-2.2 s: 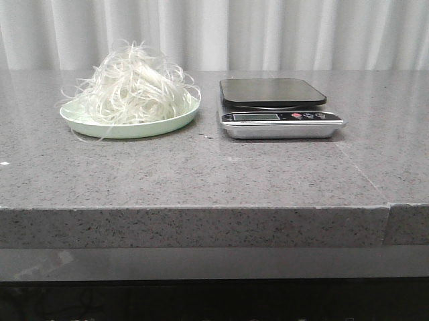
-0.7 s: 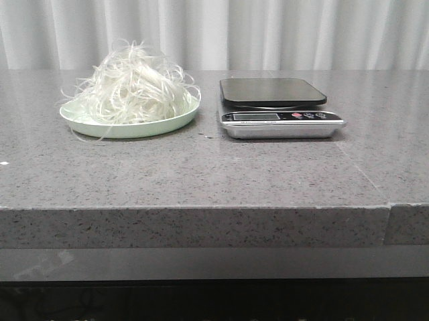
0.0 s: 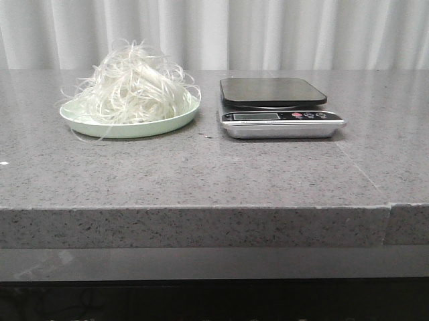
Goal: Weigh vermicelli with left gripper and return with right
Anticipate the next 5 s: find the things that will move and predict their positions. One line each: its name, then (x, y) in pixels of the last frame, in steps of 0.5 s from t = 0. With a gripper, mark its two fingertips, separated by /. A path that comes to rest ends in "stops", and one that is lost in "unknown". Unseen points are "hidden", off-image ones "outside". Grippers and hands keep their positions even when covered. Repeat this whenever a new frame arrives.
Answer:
white vermicelli bundle: (133, 88) (133, 88) (133, 88) (133, 88) (133, 89) (132, 90) (132, 92) (163, 39) (238, 33) (278, 58) (282, 62)
left gripper: outside outside outside (33, 29)/(80, 35) (104, 41)/(149, 46) (114, 56)/(148, 61) (124, 72)/(146, 76) outside (269, 15)/(287, 19) (263, 10)/(289, 14) (253, 3)/(292, 5)

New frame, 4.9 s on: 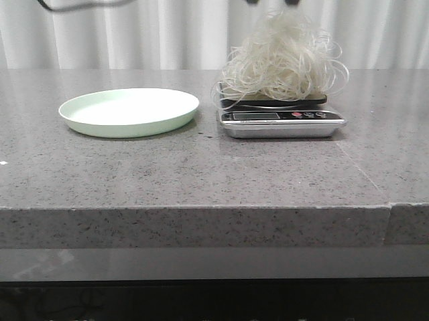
white vermicelli bundle: (282, 62) (282, 62) (282, 62) (282, 62) (282, 62) (282, 65) (281, 62) (278, 47) (221, 12) (153, 35) (133, 72)
right gripper: outside outside outside outside outside (288, 37)/(338, 29) (268, 59)/(308, 47) (267, 32)/(292, 24) outside (121, 36)/(142, 28) (115, 49)/(148, 42)

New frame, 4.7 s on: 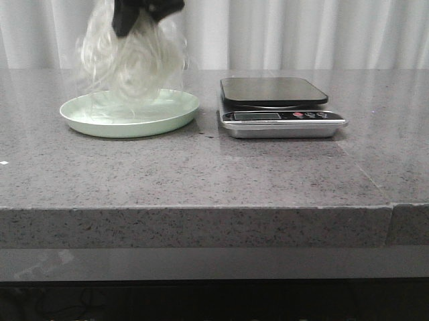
white vermicelli bundle: (133, 55) (133, 85) (135, 88) stops
right gripper: (121, 36)/(142, 28) (110, 59)/(152, 52) outside outside outside outside outside outside outside outside outside

